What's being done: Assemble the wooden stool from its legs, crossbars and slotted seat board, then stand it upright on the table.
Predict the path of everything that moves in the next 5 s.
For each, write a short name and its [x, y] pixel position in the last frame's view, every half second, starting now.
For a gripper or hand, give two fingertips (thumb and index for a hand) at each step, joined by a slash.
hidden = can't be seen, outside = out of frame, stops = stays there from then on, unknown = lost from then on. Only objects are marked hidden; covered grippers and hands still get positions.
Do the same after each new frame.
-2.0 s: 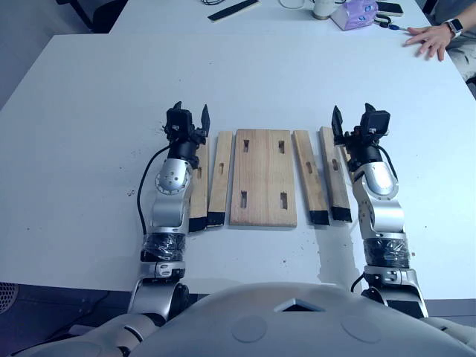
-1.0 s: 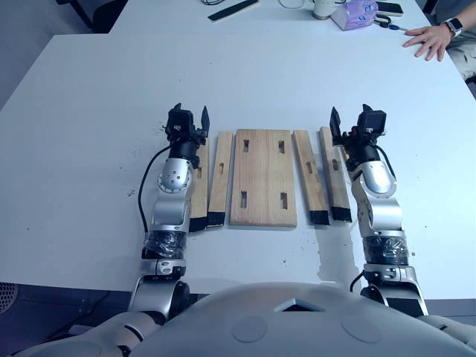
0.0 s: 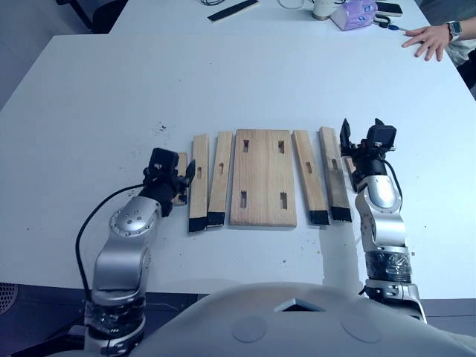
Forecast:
short wooden crossbar: [181, 179] [181, 179] [175, 175] [177, 146] [239, 25] [331, 78] [322, 115] [322, 123] [318, 128] [312, 133] [313, 139]
left gripper: [170, 154]/[195, 159] [168, 189]/[190, 194] [161, 183]/[178, 185] [167, 156]/[181, 160] [219, 51]/[234, 64] [283, 103]/[290, 128] [283, 129]/[289, 153] [285, 136]/[289, 161] [284, 140]/[287, 164] [281, 141]/[284, 164] [280, 146]/[284, 170]
right gripper: [345, 118]/[376, 118] [355, 124]/[387, 125] [353, 127]/[385, 129] [350, 117]/[383, 115] [328, 77]/[361, 60] [321, 150]/[327, 93] [303, 164]/[300, 115] [301, 160]/[305, 129] [299, 159]/[303, 130] [298, 161]/[297, 124] [295, 157]/[293, 133]
human hand with wristwatch: [405, 33]/[402, 45] [421, 33]/[418, 42] [444, 48]/[445, 54] [448, 53]/[450, 59] [454, 51]/[457, 57] [451, 52]/[452, 58] [446, 51]/[448, 57] [446, 53]/[449, 59] outside outside outside

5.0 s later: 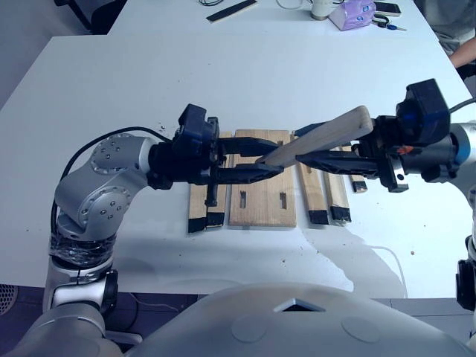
short wooden crossbar: [313, 139] [332, 132] [355, 147] [350, 166] [348, 156] [345, 157] [341, 159] [342, 159] [345, 160] stops
left gripper: [280, 146]/[284, 170] [268, 142]/[275, 166] [261, 154]/[270, 177] [263, 158]/[272, 181] [268, 163]/[276, 187] [270, 168]/[278, 192] [273, 174]/[280, 198] [274, 175]/[281, 200] [274, 172]/[281, 197] stops
right gripper: [295, 157]/[293, 133] [316, 144]/[318, 126] [344, 155]/[346, 141] [341, 175]/[342, 160] [339, 164]/[339, 151] [338, 167]/[341, 151] [337, 170]/[342, 151] [345, 146]/[352, 123] [341, 108]/[352, 81] [325, 131]/[334, 103] [299, 196]/[305, 167]

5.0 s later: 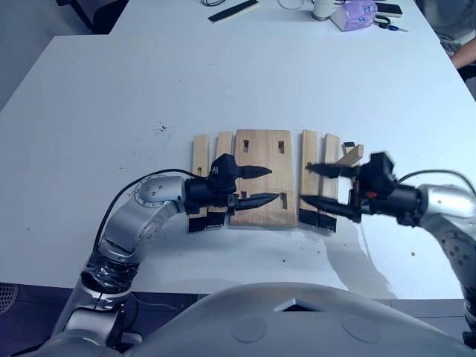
wooden leg with black tip: [329, 181] [329, 181] [328, 170] [329, 170] [329, 170] [329, 169] [335, 91] [290, 106] [293, 120] [291, 131] [289, 147]
short wooden crossbar: [347, 161] [338, 158] [335, 149] [336, 149] [342, 148] [344, 147] [378, 70] [385, 77] [404, 109] [400, 120] [392, 133]
left gripper: [273, 171]/[280, 195] [271, 171]/[280, 194] [270, 171]/[280, 194] [269, 172]/[279, 194] [269, 172]/[279, 194] [270, 172]/[279, 195] [257, 124]/[273, 139] [272, 116]/[288, 137] [282, 116]/[295, 138] [282, 114]/[303, 145] [293, 128]/[303, 162]
right gripper: [299, 196]/[305, 167] [316, 213]/[326, 193] [340, 197]/[350, 173] [332, 188]/[352, 172] [326, 192]/[348, 179] [326, 188]/[346, 180] [331, 127]/[355, 120] [320, 163]/[337, 138] [320, 189]/[334, 158] [321, 198]/[333, 166] [324, 207]/[332, 175]

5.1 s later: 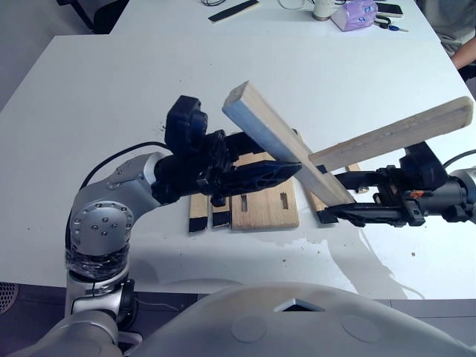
slotted wooden seat board: [263, 179] [263, 179] [263, 179] [263, 179] [264, 178] [267, 174] [270, 167] [271, 164] [271, 164] [281, 167] [283, 167]
wooden leg with black tip: [199, 183] [199, 183] [199, 183] [199, 183] [199, 183] [199, 183] [199, 183] [196, 181] [189, 178] [194, 176] [250, 131]
wooden leg with black tip: [220, 179] [220, 179] [220, 179] [220, 179] [220, 179] [220, 179] [220, 179] [220, 179] [221, 179] [236, 183] [239, 184]
wooden leg with black tip: [311, 177] [311, 177] [311, 177] [311, 177] [310, 177] [311, 178] [312, 178] [312, 178] [312, 178] [320, 179] [321, 179]
wooden leg with black tip: [289, 150] [291, 161] [234, 125] [215, 164] [221, 179] [227, 177] [230, 167] [231, 163] [231, 163] [240, 160] [242, 160]
short wooden crossbar: [391, 136] [382, 144] [314, 120] [273, 166] [273, 183] [277, 182] [279, 172] [280, 168] [280, 168] [288, 171] [290, 172]
left gripper: [296, 132]/[302, 166] [290, 145]/[302, 171] [242, 112]/[250, 138] [220, 148]/[227, 176] [226, 164]/[231, 193] [219, 170]/[225, 197] [198, 172]/[209, 194] [184, 176]/[197, 194] [173, 181]/[188, 196] [171, 183]/[186, 196] [200, 152]/[215, 178]
right gripper: [324, 209]/[332, 176] [325, 211]/[329, 178] [346, 176]/[352, 154] [343, 183]/[351, 163] [337, 184]/[346, 164] [335, 187]/[344, 167] [334, 190]/[344, 172] [331, 194]/[343, 176] [329, 197]/[341, 179] [327, 194]/[340, 176] [343, 161]/[353, 133]

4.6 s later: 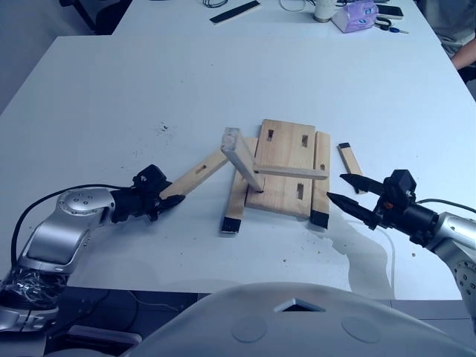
wooden leg with black tip: [195, 176] [264, 119] [333, 63] [359, 75] [359, 91] [378, 68] [390, 101] [374, 148] [355, 164] [347, 170] [347, 172]
wooden leg with black tip: [242, 160] [242, 160] [242, 160] [242, 160] [242, 160] [241, 160] [241, 159] [239, 159] [235, 157] stops
left gripper: [172, 183]/[186, 196] [206, 144]/[222, 174] [241, 105]/[258, 151] [260, 110]/[273, 158] [263, 123]/[273, 164] [261, 59]/[277, 110] [220, 48]/[242, 91] [205, 104]/[222, 136] [218, 137]/[228, 171] [216, 143]/[225, 176] [216, 144]/[224, 177]
right gripper: [326, 193]/[340, 176] [348, 153]/[356, 123] [369, 113]/[373, 70] [371, 104]/[368, 43] [363, 102]/[349, 42] [391, 63]/[385, 22] [385, 103]/[387, 75] [351, 162]/[355, 136] [334, 176]/[338, 151] [327, 183]/[331, 158] [328, 187]/[330, 161]

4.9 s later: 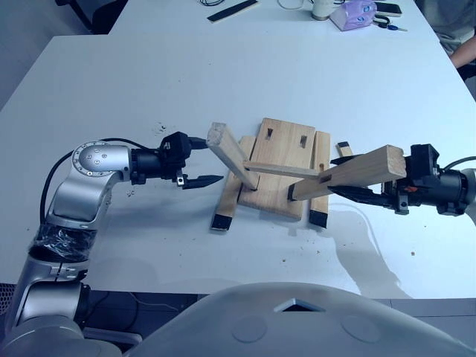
slotted wooden seat board: [279, 168] [281, 165] [283, 163] [284, 160] [281, 158] [272, 156] [271, 156] [269, 156] [266, 160] [264, 158] [261, 159]
wooden leg with black tip: [347, 173] [348, 169] [348, 165] [348, 160] [343, 152] [332, 149] [332, 148] [330, 149] [326, 156] [322, 155] [319, 154]
wooden leg with black tip: [234, 182] [235, 182] [236, 183] [236, 183] [234, 184] [231, 183] [231, 183] [230, 183] [227, 184] [224, 185] [222, 186]
wooden leg with black tip: [231, 156] [236, 154] [240, 152] [243, 151] [239, 149] [230, 149] [230, 149] [228, 151] [223, 157] [220, 152] [216, 154]
short wooden crossbar: [282, 170] [285, 167] [289, 164] [291, 161] [286, 157] [277, 155] [277, 155] [275, 156] [271, 161] [268, 157] [265, 158]
left gripper: [216, 144]/[224, 177] [218, 146]/[227, 179] [220, 149]/[229, 181] [223, 151]/[233, 182] [231, 150]/[240, 181] [240, 152]/[249, 183] [243, 155]/[251, 185] [242, 157]/[249, 187] [236, 150]/[242, 180] [246, 115]/[250, 144] [277, 116]/[279, 145]
right gripper: [327, 187]/[330, 161] [329, 183]/[332, 158] [330, 179]/[333, 154] [330, 174]/[333, 150] [325, 166]/[326, 144] [316, 163]/[316, 140] [316, 162]/[316, 140] [314, 164]/[313, 141] [310, 172]/[309, 149] [306, 170]/[305, 147] [304, 170]/[302, 147]

